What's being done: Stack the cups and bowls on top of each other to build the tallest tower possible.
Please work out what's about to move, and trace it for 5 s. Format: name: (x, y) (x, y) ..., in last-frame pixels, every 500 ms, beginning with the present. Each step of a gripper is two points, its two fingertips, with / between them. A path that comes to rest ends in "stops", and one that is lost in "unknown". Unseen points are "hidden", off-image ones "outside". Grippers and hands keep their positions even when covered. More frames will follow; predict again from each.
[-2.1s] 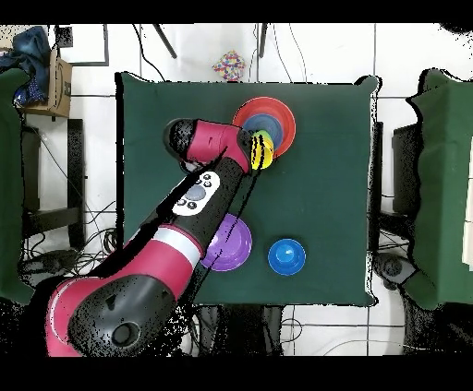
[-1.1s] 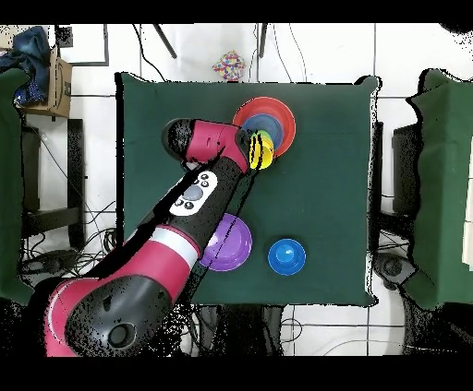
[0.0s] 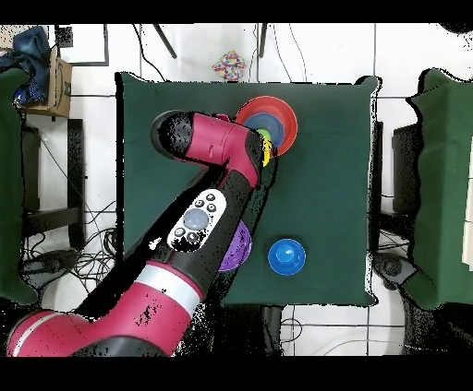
dark pink cup: (219, 128) (219, 123) (216, 124) (218, 125) (222, 125) (230, 134) (235, 139) hidden hidden (253, 137) (253, 139)
gripper: (234, 140)/(234, 140) (233, 136)/(233, 136) (229, 140)/(229, 140) (234, 141)/(234, 141) (238, 141)/(238, 141) (246, 150)/(246, 150) (250, 155)/(250, 155) (255, 155)/(255, 155) (262, 152)/(262, 152) (266, 149)/(266, 149) (265, 148)/(265, 148)

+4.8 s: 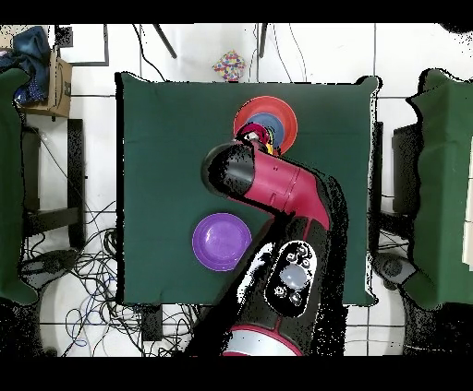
dark pink cup: (253, 138) (253, 141) (251, 142) (248, 146) (246, 149) (246, 146) (246, 145) (249, 154) (255, 163) (265, 162) (266, 156)
gripper: (266, 149)/(266, 149) (265, 150)/(265, 150) (264, 151)/(264, 151) (262, 155)/(262, 155) (257, 163)/(257, 163) (256, 159)/(256, 159) (257, 159)/(257, 159) (262, 162)/(262, 162) (267, 175)/(267, 175) (277, 175)/(277, 175) (281, 165)/(281, 165)

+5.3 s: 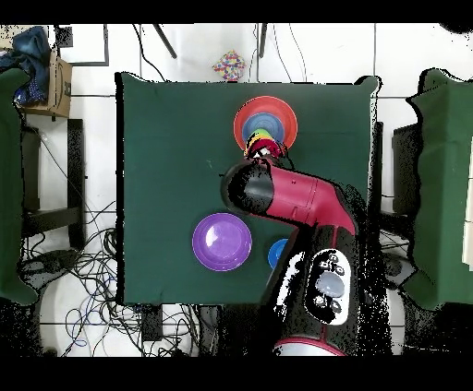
dark pink cup: (265, 153) (263, 153) (262, 151) (260, 150) (254, 150) (248, 150) (245, 155) (240, 161) (241, 164) (241, 162) (235, 149)
gripper: (277, 161)/(277, 161) (275, 161)/(275, 161) (274, 160)/(274, 160) (272, 159)/(272, 159) (267, 159)/(267, 159) (262, 158)/(262, 158) (261, 162)/(261, 162) (253, 170)/(253, 170) (255, 172)/(255, 172) (258, 172)/(258, 172) (251, 152)/(251, 152)

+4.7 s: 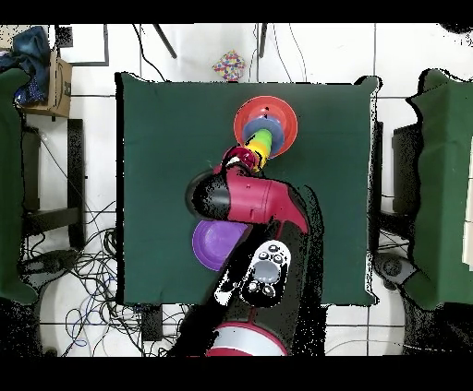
dark pink cup: (239, 160) (232, 141) (239, 147) (244, 156) (243, 161) (242, 156) (240, 143) (245, 140) (262, 141) (278, 143) (277, 147)
yellow cup: (255, 158) (254, 149) (259, 156) (270, 162) (271, 162) (271, 162) hidden hidden hidden hidden hidden
gripper: (255, 166)/(255, 166) (249, 143)/(249, 143) (254, 144)/(254, 144) (259, 163)/(259, 163) (259, 177)/(259, 177) (256, 167)/(256, 167) (253, 156)/(253, 156) (259, 153)/(259, 153) (275, 154)/(275, 154) (293, 156)/(293, 156) (292, 158)/(292, 158)

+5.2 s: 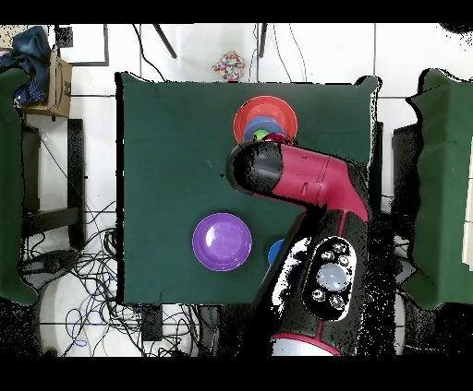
dark pink cup: (276, 148) (267, 159) (264, 162) (265, 162) hidden hidden hidden hidden hidden hidden (271, 181)
gripper: (288, 160)/(288, 160) (276, 171)/(276, 171) (273, 174)/(273, 174) (273, 174)/(273, 174) (268, 177)/(268, 177) (269, 173)/(269, 173) (272, 172)/(272, 172) (272, 179)/(272, 179) (281, 187)/(281, 187) (287, 191)/(287, 191) (282, 196)/(282, 196)

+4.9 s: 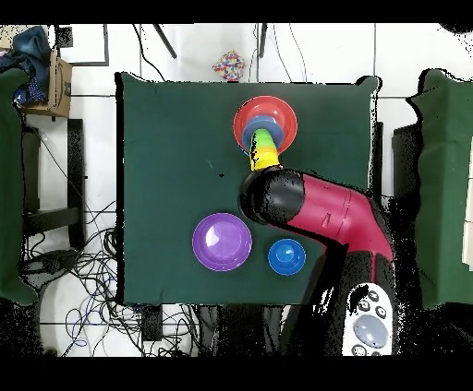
dark pink cup: (271, 180) (268, 182) (265, 186) (263, 189) (262, 192) (261, 191) (261, 189) (260, 188) stops
gripper: (283, 195)/(283, 195) (277, 197)/(277, 197) (276, 199)/(276, 199) (275, 202)/(275, 202) (273, 207)/(273, 207) (272, 204)/(272, 204) (273, 197)/(273, 197) (271, 196)/(271, 196) (270, 196)/(270, 196) (270, 194)/(270, 194) (267, 191)/(267, 191)

